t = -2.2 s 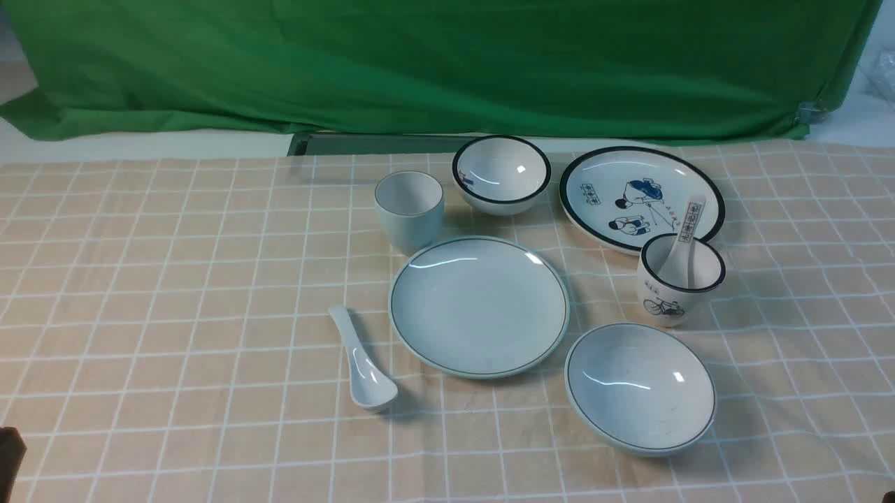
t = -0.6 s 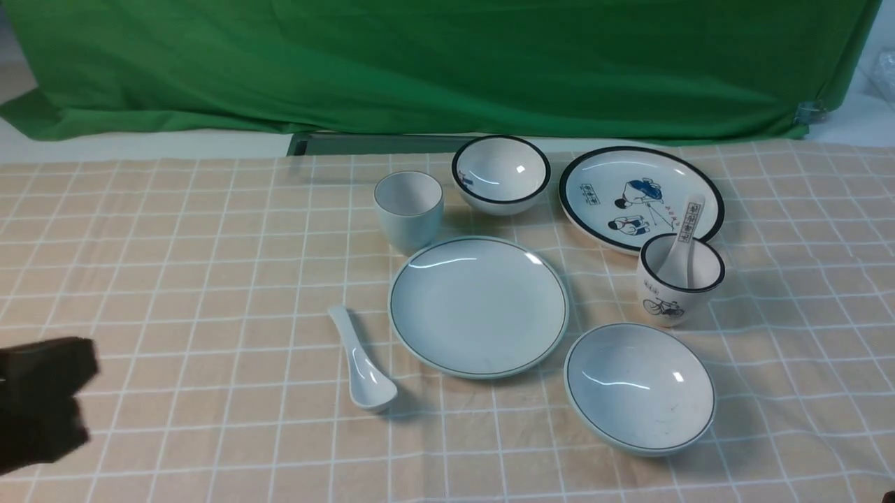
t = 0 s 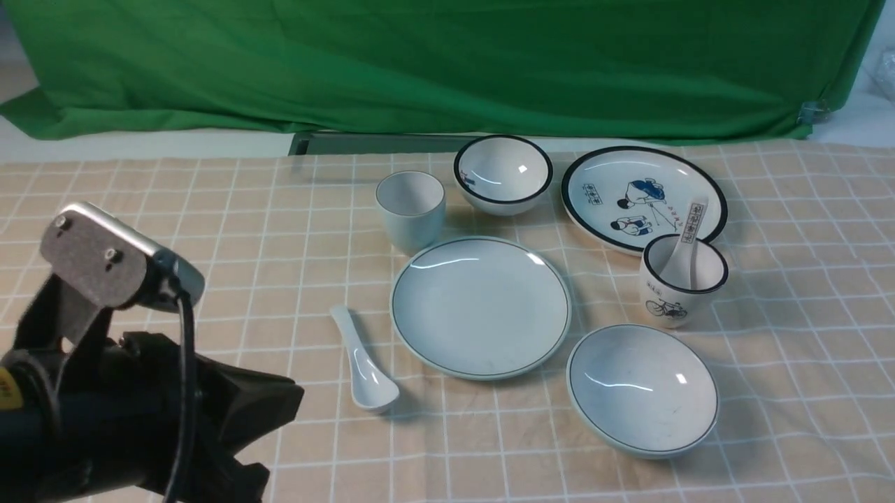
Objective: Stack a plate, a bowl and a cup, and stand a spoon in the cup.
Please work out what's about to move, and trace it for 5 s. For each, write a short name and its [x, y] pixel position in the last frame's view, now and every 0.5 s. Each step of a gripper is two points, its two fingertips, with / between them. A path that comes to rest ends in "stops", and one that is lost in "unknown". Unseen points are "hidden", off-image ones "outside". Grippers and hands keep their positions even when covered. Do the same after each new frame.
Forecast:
plain white bowl: [640, 388] [640, 388] [640, 388] [626, 374] [544, 301] [495, 287] [488, 299] stops
plain white cup: [410, 211] [410, 211] [410, 211] [410, 211] [410, 211] [410, 211] [410, 211] [410, 211] [410, 211] [403, 203] [396, 188]
robot's left gripper: [290, 397]/[291, 397] [279, 349]/[280, 349] [231, 351]/[232, 351] [226, 351]/[227, 352] [226, 353]/[226, 353] [225, 356]/[225, 356] [222, 349]/[222, 350] [325, 259]/[326, 260] [402, 175]/[416, 194] [410, 216]/[424, 239] [433, 182]/[435, 186]
robot's right gripper: outside [775, 394]/[788, 385] [580, 448]/[615, 403] [582, 436]/[595, 418] [483, 323]/[489, 315] [448, 333]/[454, 324] [437, 347]/[464, 312] [572, 272]/[593, 248] [821, 442]/[842, 420] [876, 463]/outside [874, 460]/outside

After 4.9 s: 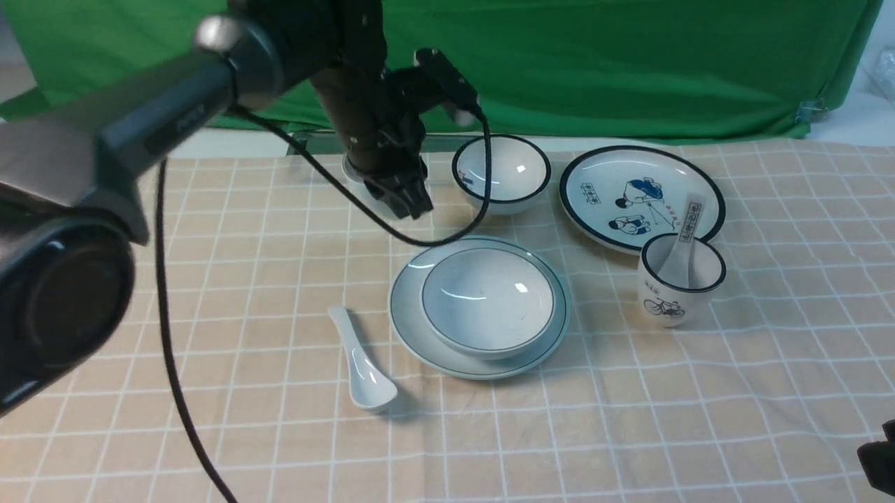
plain white cup: [378, 170] [468, 260] [482, 289] stops
plain white spoon: [364, 361] [364, 361] [364, 361] [364, 361] [364, 361] [357, 364] [337, 341] [368, 272] [491, 204] [505, 240] [509, 250]
robot's left gripper: [409, 201]/[411, 204] [496, 295]/[498, 299] [496, 314]/[500, 323] [472, 226]/[507, 267] [333, 300]/[354, 306] [317, 323]/[362, 327] [338, 334]/[343, 334] [406, 166]/[410, 167] [508, 155]/[512, 157] [507, 211]/[520, 218] [439, 154]/[493, 179]
robot's right gripper: [875, 462]/outside [873, 457]/outside [858, 492]/[885, 468] [830, 473]/[856, 450] [811, 438]/[837, 415] [811, 438]/[837, 414] [818, 454]/[845, 430] [817, 453]/[844, 429] [819, 455]/[845, 432] [819, 456]/[846, 432] [828, 433]/[855, 409]

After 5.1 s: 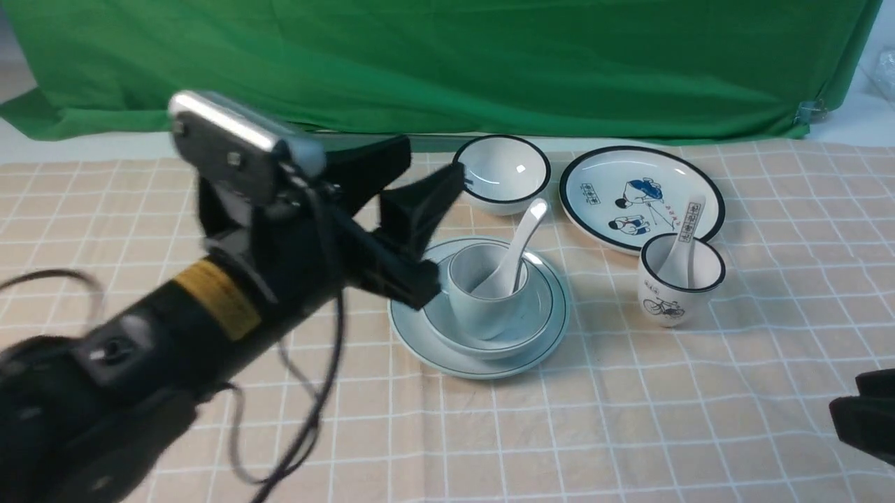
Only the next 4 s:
robot's left gripper: [412, 151]/[457, 171] [125, 284]/[126, 285] [143, 354]/[144, 354] [144, 356]/[145, 357] [144, 357]/[145, 358] [144, 357]/[145, 358] outside [9, 443]/[10, 443] [7, 441]/[8, 441]
robot's right gripper: [841, 420]/[868, 396] [880, 453]/[883, 451] [882, 450]/[889, 446] outside outside outside outside stops

